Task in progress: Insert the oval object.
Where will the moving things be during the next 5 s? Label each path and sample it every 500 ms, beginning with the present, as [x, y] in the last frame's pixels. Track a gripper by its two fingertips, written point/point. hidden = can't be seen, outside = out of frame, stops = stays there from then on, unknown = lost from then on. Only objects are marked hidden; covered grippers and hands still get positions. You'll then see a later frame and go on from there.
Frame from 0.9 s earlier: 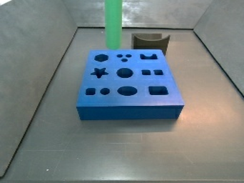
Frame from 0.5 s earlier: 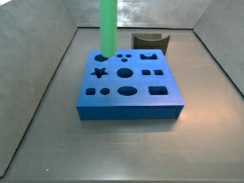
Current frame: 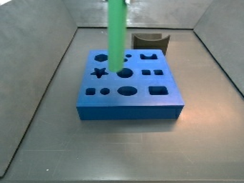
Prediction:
green oval peg: [117, 24] [121, 33] [120, 37] [121, 44] [136, 51] [133, 55] [132, 59] [132, 63] [131, 69] [130, 78] [130, 81]
robot gripper: [127, 4]/[107, 0] [131, 20]/[112, 14] [126, 28]/[116, 20] [124, 39]/[122, 29] [138, 45]/[138, 35] [133, 49]/[135, 40] [133, 54]/[134, 44] [132, 58]/[133, 49] [132, 64]/[132, 54] [130, 72]/[131, 63] [130, 75]/[131, 66]

